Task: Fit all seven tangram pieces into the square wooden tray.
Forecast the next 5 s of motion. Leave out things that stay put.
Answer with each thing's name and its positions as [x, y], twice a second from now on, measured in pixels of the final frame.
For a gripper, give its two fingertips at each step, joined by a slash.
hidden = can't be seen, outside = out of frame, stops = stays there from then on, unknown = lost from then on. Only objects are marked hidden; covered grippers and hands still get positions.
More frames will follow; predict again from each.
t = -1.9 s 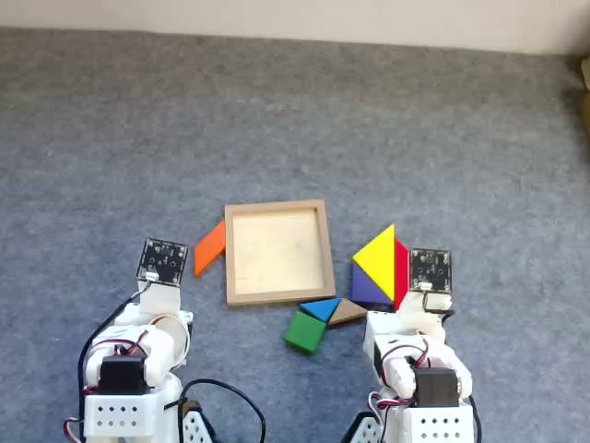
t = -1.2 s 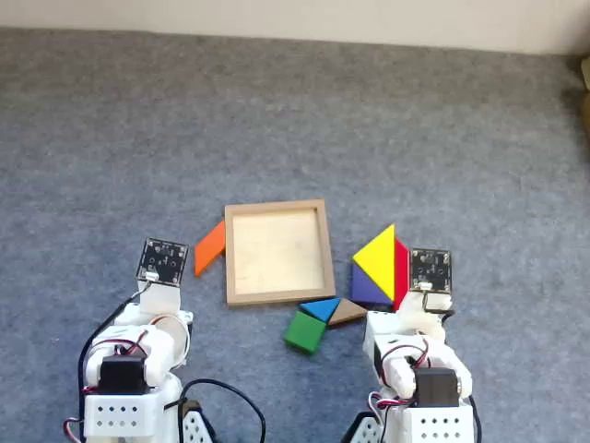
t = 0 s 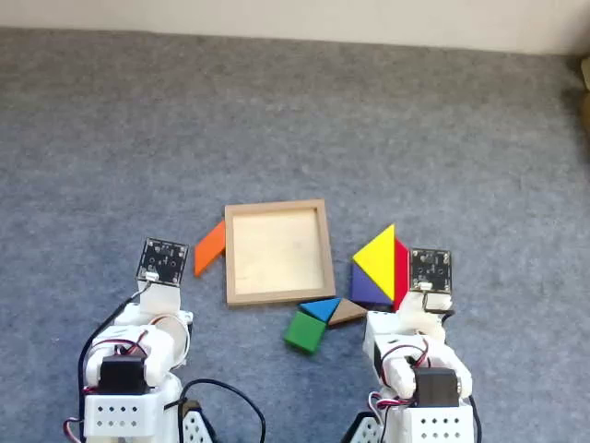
red large triangle: [407, 275] [407, 275] [407, 275] [407, 275] [407, 275] [407, 277] [412, 280] [420, 281] [421, 282] [421, 282] [422, 288]
right gripper: [398, 317]/[407, 318] [398, 317]/[407, 318] [404, 297]/[416, 300] [417, 271]/[428, 274] [420, 263]/[430, 264] [409, 266]/[419, 267] [407, 270]/[417, 271] [419, 273]/[431, 274] [419, 274]/[431, 276] [419, 276]/[431, 278] [426, 268]/[438, 270]

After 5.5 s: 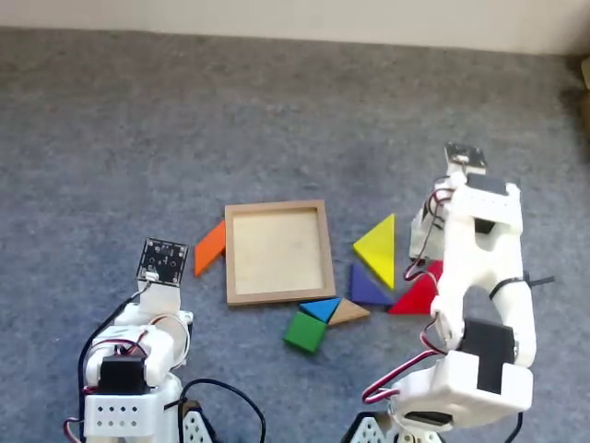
right gripper: [432, 259]/[445, 262] [427, 247]/[447, 251] [419, 280]/[449, 289] [410, 288]/[444, 303] [407, 290]/[440, 305] [410, 290]/[443, 304] [415, 289]/[446, 303] [416, 287]/[448, 302] [417, 287]/[448, 302] [417, 286]/[447, 301] [416, 286]/[443, 302]

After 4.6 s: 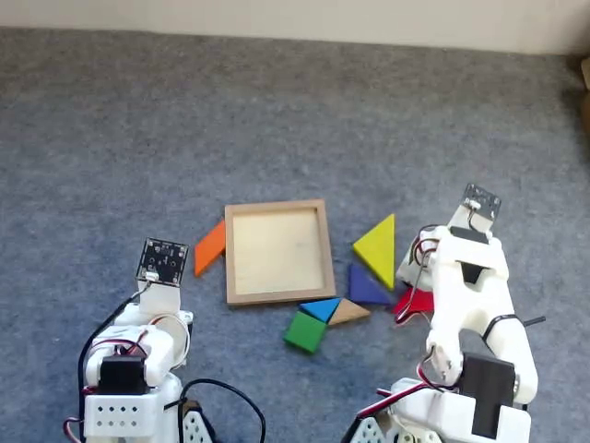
red large triangle: [428, 293] [422, 296] [427, 292] [407, 268] [421, 318] stops
right gripper: [418, 285]/[446, 301] [415, 287]/[442, 302] [420, 281]/[446, 296] [398, 262]/[422, 270] [343, 265]/[365, 263] [363, 259]/[388, 257] [370, 250]/[400, 249] [368, 252]/[400, 250] [365, 253]/[399, 251] [363, 239]/[400, 238] [364, 239]/[399, 238]

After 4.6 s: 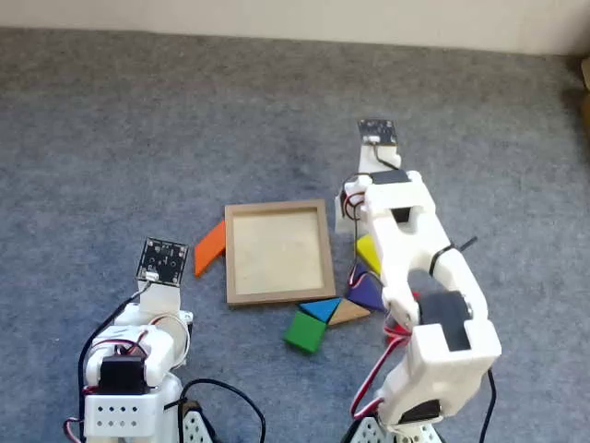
yellow large triangle: [381, 249] [381, 250] [381, 251] [382, 255] [382, 255] [383, 256] [383, 254] [383, 248] hidden hidden [309, 246]
right gripper: [363, 235]/[400, 234] [364, 240]/[399, 239] [364, 245]/[398, 243] [362, 252]/[395, 250] [363, 252]/[395, 250] [369, 251]/[396, 250] [370, 248]/[396, 246] [353, 240]/[379, 238] [314, 232]/[340, 229] [292, 230]/[318, 227] [296, 236]/[322, 234]

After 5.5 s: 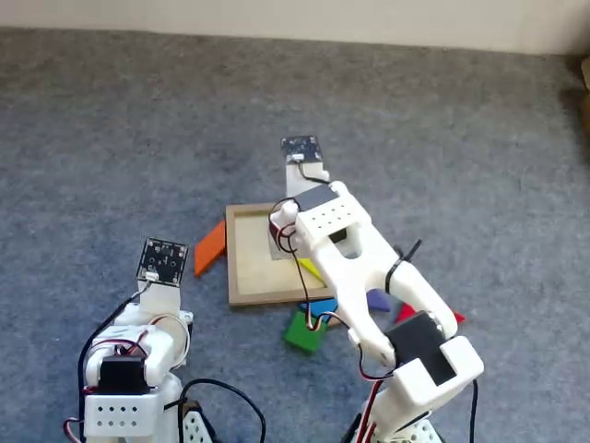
red large triangle: [421, 318] [421, 318] [421, 318] [421, 318] [421, 318] [421, 315] [417, 299] [414, 287] stops
purple medium triangle: [365, 292] [365, 292] [365, 292] [365, 292] [365, 292] [365, 291] [361, 287] [356, 280] stops
right gripper: [295, 239]/[324, 235] [296, 242]/[327, 235] [350, 262]/[380, 253] [404, 282]/[433, 271] [411, 320]/[439, 307] [422, 327]/[448, 318] [411, 311]/[435, 307] [414, 285]/[435, 291] [414, 272]/[433, 290] [408, 267]/[428, 293] [411, 262]/[430, 293]

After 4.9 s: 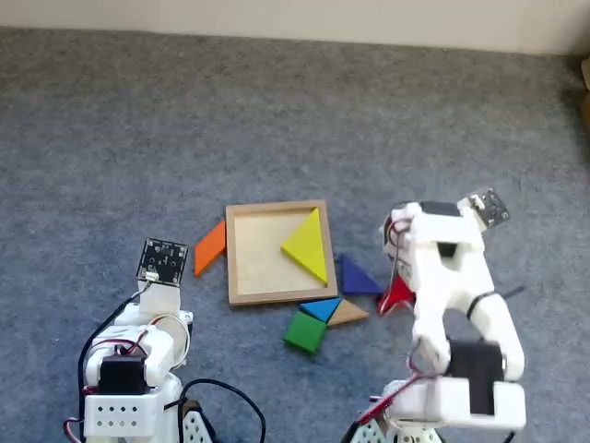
red large triangle: [414, 287] [420, 281] [426, 280] [445, 275] [442, 272] [442, 264] [383, 237] [323, 211] [286, 199] [287, 218] [281, 221]
right gripper: [409, 263]/[429, 293] [419, 259]/[437, 293] [426, 259]/[441, 293] [440, 259]/[450, 292] [440, 258]/[450, 286] [439, 249]/[452, 277] [376, 224]/[391, 250] [313, 200]/[331, 222] [276, 189]/[295, 210] [277, 208]/[295, 230] [273, 211]/[290, 233]

